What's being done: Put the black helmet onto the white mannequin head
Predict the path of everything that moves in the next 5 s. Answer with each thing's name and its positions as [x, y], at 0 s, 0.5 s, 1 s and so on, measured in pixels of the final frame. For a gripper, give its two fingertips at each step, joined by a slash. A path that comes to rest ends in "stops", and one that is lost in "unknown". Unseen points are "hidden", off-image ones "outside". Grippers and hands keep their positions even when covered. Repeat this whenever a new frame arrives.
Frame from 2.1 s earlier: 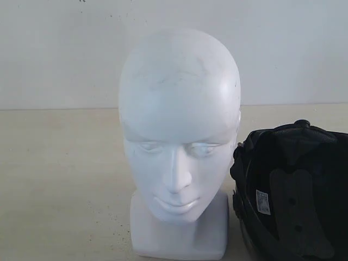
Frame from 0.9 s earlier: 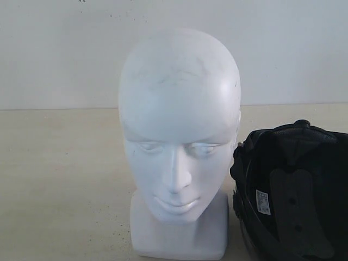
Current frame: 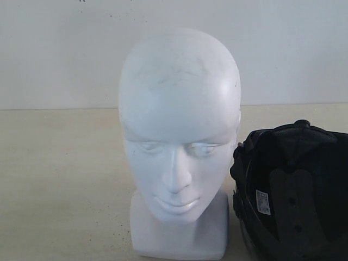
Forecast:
black helmet with visor: [304, 195] [304, 195] [304, 195] [310, 188] [311, 184] [309, 185] [309, 185] [309, 185] [309, 185] [309, 185] [313, 185]
right gripper: outside outside [264, 217]/[288, 204] [278, 216]/[296, 206] [284, 203]/[298, 194] [286, 208]/[303, 194] [272, 192]/[296, 178] [277, 188]/[303, 171] [297, 207]/[321, 188] [310, 223]/[331, 206] [309, 219]/[327, 204]

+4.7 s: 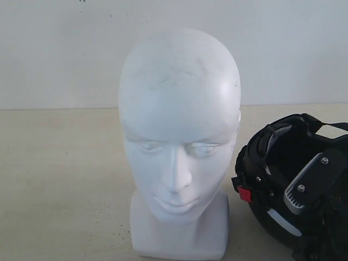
black helmet with visor: [309, 185] [315, 186] [321, 187] [327, 188] [338, 118] [344, 49] [340, 8] hidden hidden hidden [87, 1]
right gripper: [313, 226]/[332, 209] [306, 214]/[324, 200] [300, 202]/[315, 191] [294, 190]/[307, 182] outside outside outside outside outside outside outside

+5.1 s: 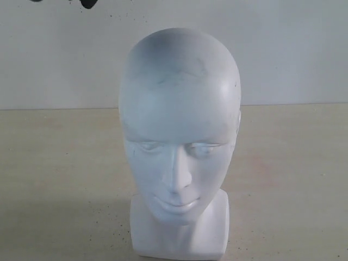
black helmet with visor: [87, 1] [71, 2] [89, 2] [145, 1] [133, 3] [106, 6] [118, 11] [127, 16] [132, 20] [139, 25] [146, 30]

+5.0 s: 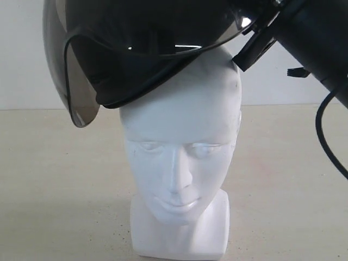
black helmet with visor: [146, 30] [147, 31] [149, 33] [153, 36] [156, 39] [158, 40] [162, 41] [162, 41] [163, 41] [163, 44] [163, 57]
right gripper: [217, 3]/[226, 0] [219, 5]/[227, 0] [220, 7]/[229, 0] [223, 13]/[232, 0] [226, 18]/[234, 0] [229, 22]/[237, 0] [233, 27]/[240, 0] [233, 28]/[240, 0] [233, 29]/[241, 0] [232, 34]/[240, 1] [229, 53]/[239, 5]

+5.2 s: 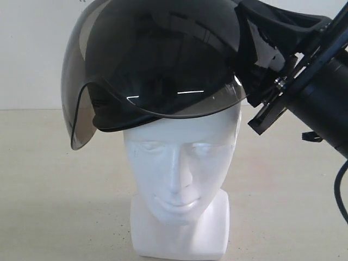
black helmet with visor: [163, 61] [167, 63] [170, 66] [166, 70] stops
right gripper: [228, 60]/[238, 7] [236, 73]/[250, 22] [249, 92]/[263, 58] [262, 103]/[267, 94] [288, 129]/[294, 119] [293, 136]/[300, 123] outside [325, 233]/[333, 250] [292, 197]/[298, 215] [307, 103]/[310, 120] outside

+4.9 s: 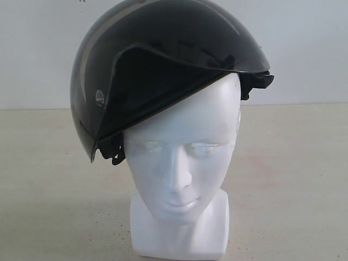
black helmet with visor: [166, 71] [166, 71] [166, 71] [165, 70] [162, 64] [165, 59] [172, 59] [178, 58] [181, 58] [183, 62] [182, 72]
right gripper: outside outside outside [251, 8]/[252, 14] [245, 30]/[245, 41] [255, 47]/[258, 60] [265, 69]/[268, 82] [264, 65]/[266, 77] [246, 22]/[249, 32] [234, 3]/[236, 14] [228, 7]/[229, 23]
left gripper: outside outside outside outside [68, 8]/[65, 20] [88, 13]/[84, 27] [91, 14]/[89, 28] [95, 20]/[93, 34] [100, 35]/[98, 48] [101, 45]/[98, 59] [94, 38]/[90, 53]

